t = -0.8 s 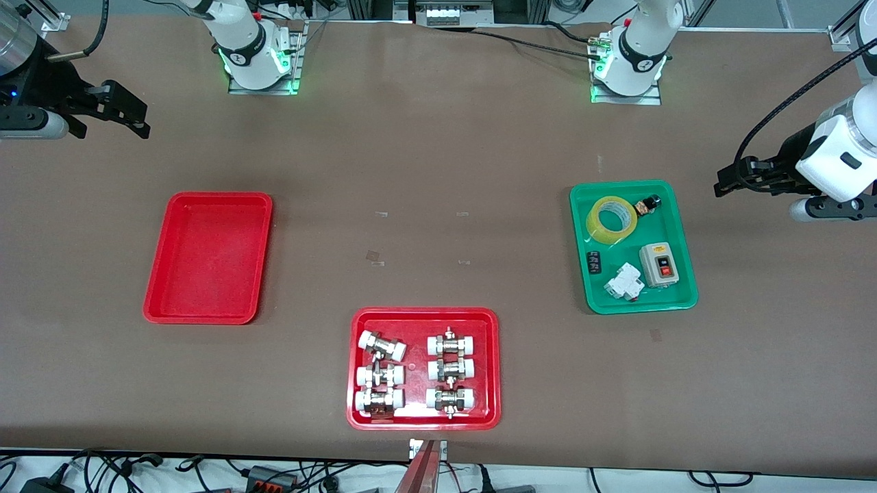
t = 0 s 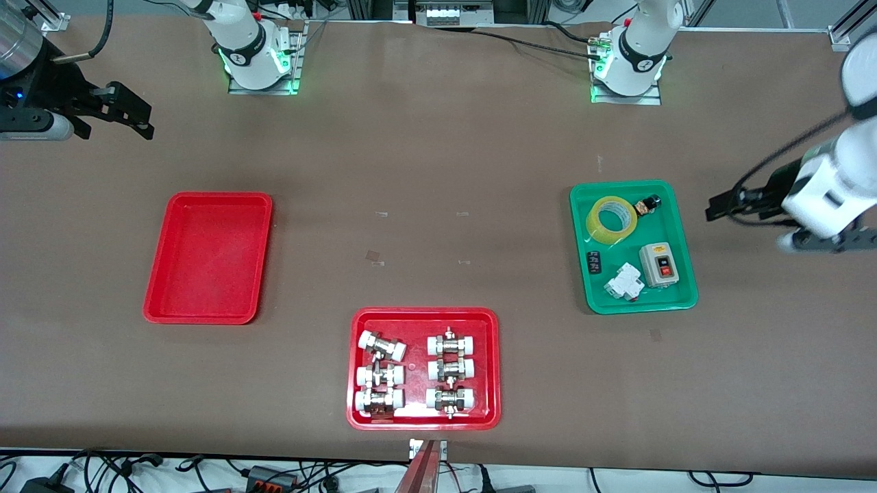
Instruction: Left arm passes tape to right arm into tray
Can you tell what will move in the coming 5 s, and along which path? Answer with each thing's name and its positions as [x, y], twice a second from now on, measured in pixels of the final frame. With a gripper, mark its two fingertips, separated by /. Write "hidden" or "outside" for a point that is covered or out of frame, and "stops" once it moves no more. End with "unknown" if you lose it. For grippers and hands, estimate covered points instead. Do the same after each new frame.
yellow tape roll: [611, 219] [611, 219] [611, 219] [611, 219] [611, 219] [612, 219] [588, 221] [520, 227] [452, 233] [386, 240] [364, 260]
robot's left gripper: [708, 216]/[756, 215] [647, 237]/[684, 236] [617, 223]/[651, 223] [606, 218]/[639, 216] [620, 217]/[634, 216] [629, 216]/[638, 216] [615, 222]/[624, 224] [557, 220]/[567, 221] [466, 220]/[475, 220] [397, 226]/[404, 222] [373, 246]/[379, 239]
robot's right gripper: [90, 134]/[148, 134] [90, 134]/[148, 134] [90, 133]/[148, 134] [90, 133]/[148, 134] [90, 133]/[148, 134] [90, 133]/[148, 134] [90, 133]/[148, 134] [91, 133]/[149, 134] [151, 148]/[198, 142] [229, 186]/[260, 173] [281, 237]/[304, 220]

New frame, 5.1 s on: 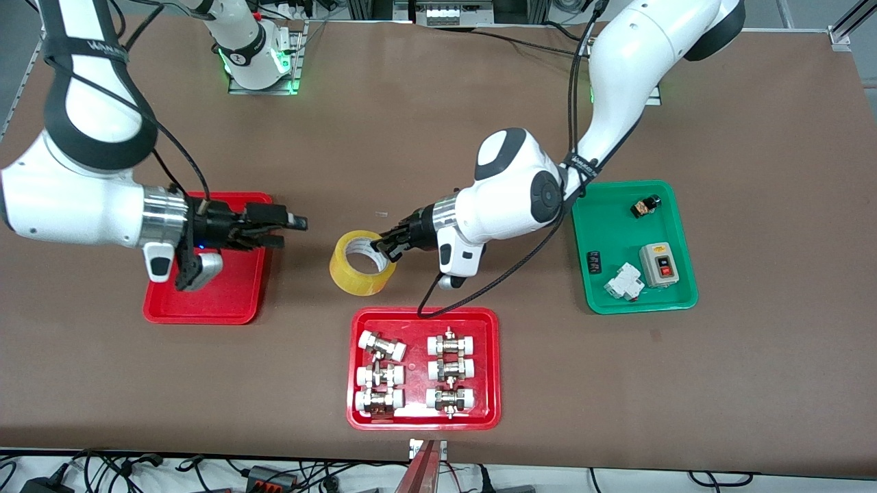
yellow tape roll: [362, 263] [358, 274] [357, 274] [356, 274] [328, 276] [298, 279] [267, 268] [236, 253] [218, 253] [208, 261] [197, 269]
robot's left gripper: [371, 246]/[377, 240] [365, 256]/[370, 249] [365, 255]/[370, 249] [365, 256]/[370, 250] [377, 274]/[396, 254] [535, 277]/[559, 243] [642, 234]/[691, 223] [663, 220]/[713, 215] [670, 209]/[722, 208] [682, 210]/[735, 212] [689, 212]/[742, 213]
robot's right gripper: [286, 242]/[308, 225] [323, 269]/[347, 252] [335, 274]/[352, 262] [336, 274]/[351, 263] [337, 274]/[351, 264] [294, 280]/[306, 273] [228, 266]/[238, 261] [207, 252]/[215, 245] [192, 255]/[209, 241] [173, 266]/[199, 244] [168, 268]/[199, 248]

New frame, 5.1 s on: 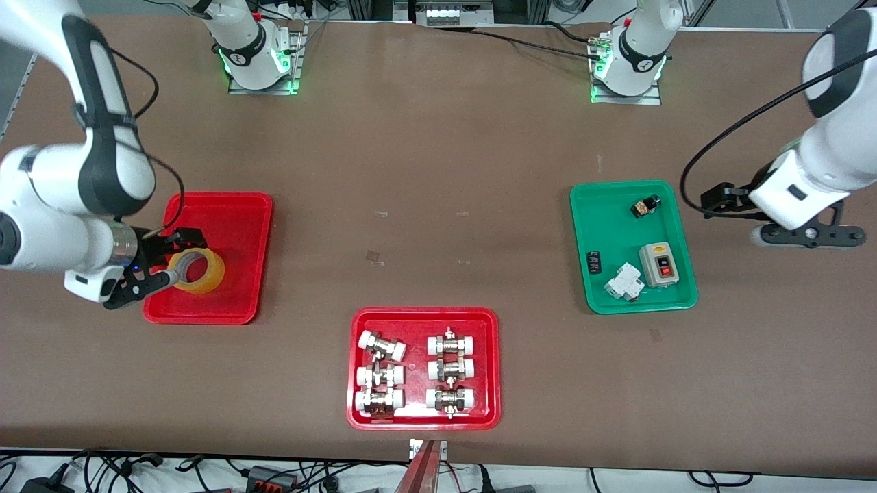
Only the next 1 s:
robot's right gripper: [166, 262]/[202, 245] [123, 194]/[175, 185] [94, 152]/[151, 149]

